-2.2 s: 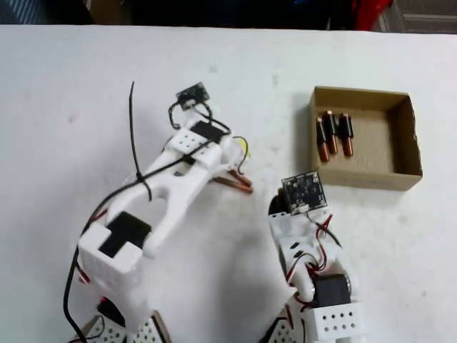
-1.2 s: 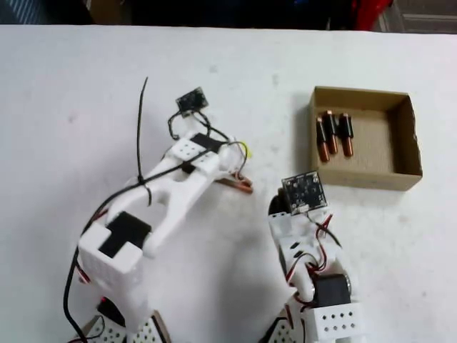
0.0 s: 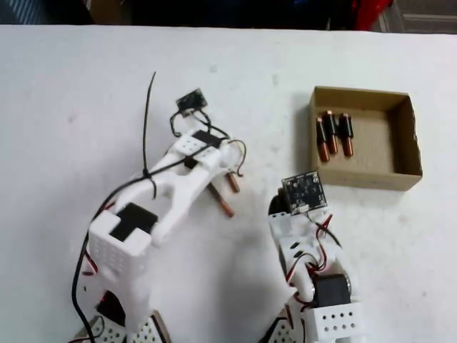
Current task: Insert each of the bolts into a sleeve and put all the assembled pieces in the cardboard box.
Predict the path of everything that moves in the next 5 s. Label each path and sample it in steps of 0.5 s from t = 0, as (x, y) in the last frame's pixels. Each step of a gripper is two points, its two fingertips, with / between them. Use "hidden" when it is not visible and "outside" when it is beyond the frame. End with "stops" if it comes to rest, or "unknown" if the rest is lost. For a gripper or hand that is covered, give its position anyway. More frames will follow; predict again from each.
copper bolt: (226, 170) (226, 170) (226, 170) (226, 170) (223, 171) (223, 170) (225, 158) (212, 152) (197, 150) (189, 155) (191, 143)
black sleeve: (284, 199) (284, 199) (284, 199) (284, 199) (284, 199) (284, 199) (284, 199) (275, 194) (259, 188) (240, 181) (241, 177)
left gripper: (212, 167)/(236, 155) (214, 165)/(242, 156) (209, 162)/(240, 153) (210, 161)/(239, 152) (212, 160)/(229, 155) (214, 158)/(226, 155) (218, 146)/(230, 145) (207, 143)/(219, 144) (191, 145)/(204, 148) (182, 150)/(195, 154) (184, 137)/(198, 140)
right gripper: (276, 197)/(288, 193) (276, 197)/(288, 193) (276, 197)/(288, 193) (276, 197)/(288, 193) (276, 197)/(288, 193) (276, 197)/(288, 193) (276, 197)/(288, 193) (265, 191)/(279, 187) (249, 185)/(263, 179) (230, 178)/(245, 170) (230, 174)/(246, 166)

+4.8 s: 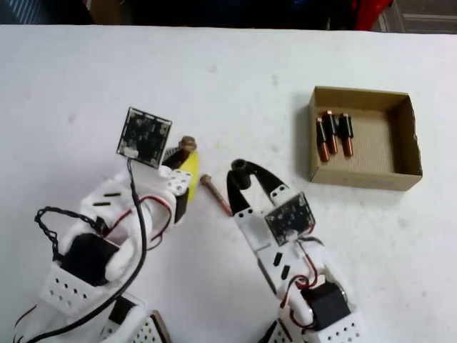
copper bolt: (190, 153) (193, 129) (206, 126) (221, 124) (229, 125) (229, 126) (225, 129) stops
black sleeve: (241, 174) (240, 180) (238, 176) (237, 171) (237, 167) stops
left gripper: (183, 147)/(196, 151) (186, 122)/(201, 125) (200, 118)/(215, 121) (215, 115)/(231, 119) (223, 116)/(240, 119) (224, 117)/(241, 120) (219, 120)/(236, 123) (217, 118)/(235, 121) stops
right gripper: (231, 171)/(246, 163) (230, 178)/(246, 169) (228, 174)/(244, 165) (227, 168)/(243, 160) (228, 164)/(244, 155) stops

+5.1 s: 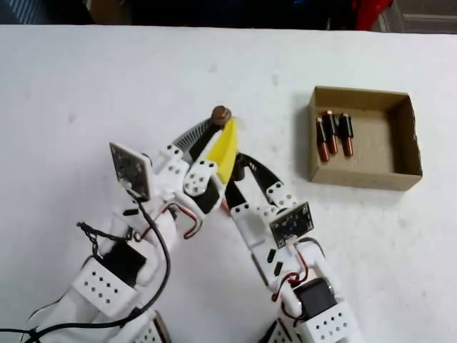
copper bolt: (223, 127) (223, 127) (223, 127) (224, 126) (224, 126) (224, 126) (224, 126) (228, 133) (233, 143) (236, 156) (239, 161)
black sleeve: (236, 166) (237, 166) (238, 166) (238, 166) (239, 166) (246, 162) (242, 164) stops
left gripper: (216, 119)/(234, 120) (216, 118)/(234, 120) (217, 118)/(234, 119) (217, 117)/(235, 118) (218, 116)/(235, 118) (218, 116)/(236, 118) (218, 116)/(236, 118) (222, 123)/(239, 125) (225, 133)/(242, 134) (228, 146)/(244, 149) (231, 147)/(257, 152)
right gripper: (228, 162)/(243, 154) (228, 162)/(243, 154) (228, 161)/(243, 154) (228, 161)/(243, 154) (230, 161)/(245, 154) (236, 158)/(252, 151) (232, 160)/(248, 152) stops

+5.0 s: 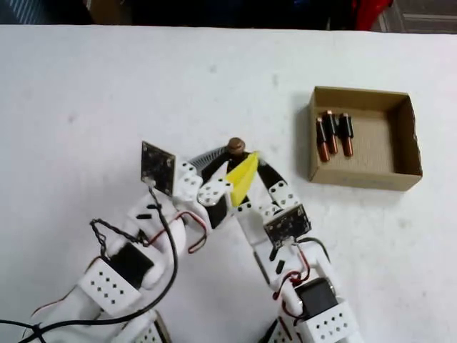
copper bolt: (239, 161) (243, 169) (243, 172) (243, 177) (268, 178) (287, 176) (309, 173) (334, 164) hidden hidden hidden
black sleeve: (241, 164) (243, 165) (242, 168) (242, 173) (267, 175) (286, 173) (308, 171) (333, 163) hidden hidden hidden
left gripper: (231, 147)/(257, 152) (221, 130)/(244, 134) (185, 115)/(210, 116) (153, 143)/(181, 144) (132, 159)/(137, 159) (123, 174)/(127, 175) (119, 188)/(123, 190) (131, 195)/(135, 195) (132, 199)/(136, 199) stops
right gripper: (232, 160)/(248, 153) (233, 160)/(249, 153) (232, 165)/(249, 157) (231, 169)/(248, 161) (257, 171)/(273, 165) (276, 169)/(293, 163) (298, 165)/(316, 161) (329, 155)/(347, 154) (358, 138)/(373, 138) (369, 132)/(383, 134) (369, 132)/(388, 134)

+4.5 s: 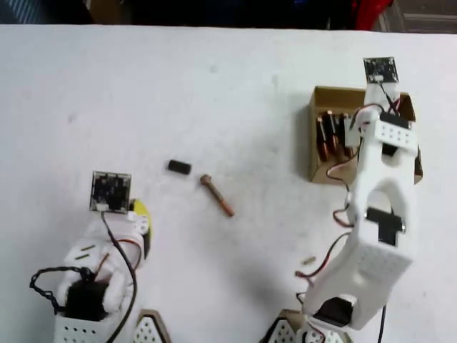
left gripper: (132, 200)/(136, 200) (135, 200)/(139, 200) (138, 199)/(142, 200) (125, 199)/(129, 199) (111, 200)/(115, 200) (103, 206)/(107, 206) (96, 207)/(101, 207) (90, 207)/(94, 207) (87, 206)/(91, 205) (86, 202)/(91, 202) (86, 202)/(91, 201)
right gripper: (369, 132)/(383, 134) (369, 132)/(388, 134) (368, 131)/(392, 134) (331, 117)/(354, 116) (276, 119)/(295, 111) (207, 147)/(222, 133) (184, 161)/(195, 145) (172, 172)/(181, 153) (169, 177)/(177, 155) (173, 175)/(178, 157) (178, 171)/(181, 159)

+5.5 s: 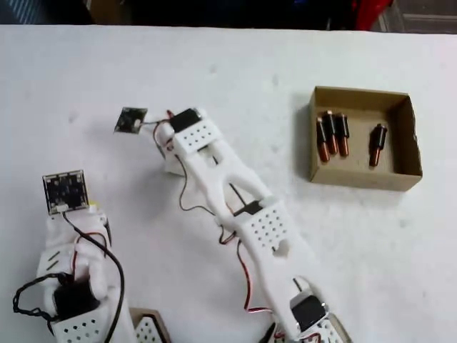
black sleeve: hidden hidden hidden hidden hidden (275, 190) (280, 189) (278, 193) (286, 191) stops
left gripper: (87, 202)/(91, 201) (91, 201)/(96, 200) (92, 201)/(96, 200) (104, 200)/(109, 200) (104, 200)/(109, 200) (109, 201)/(114, 201) (129, 203)/(134, 204) (129, 197)/(133, 197) (132, 183)/(137, 184) (159, 174)/(168, 175) (184, 175)/(201, 177)
right gripper: (179, 164)/(184, 153) (196, 122)/(201, 111) (231, 101)/(241, 90) (256, 155)/(270, 144) (262, 191)/(277, 181) (266, 191)/(283, 180) (270, 190)/(287, 182) (268, 193)/(284, 185) (276, 191)/(291, 184) stops

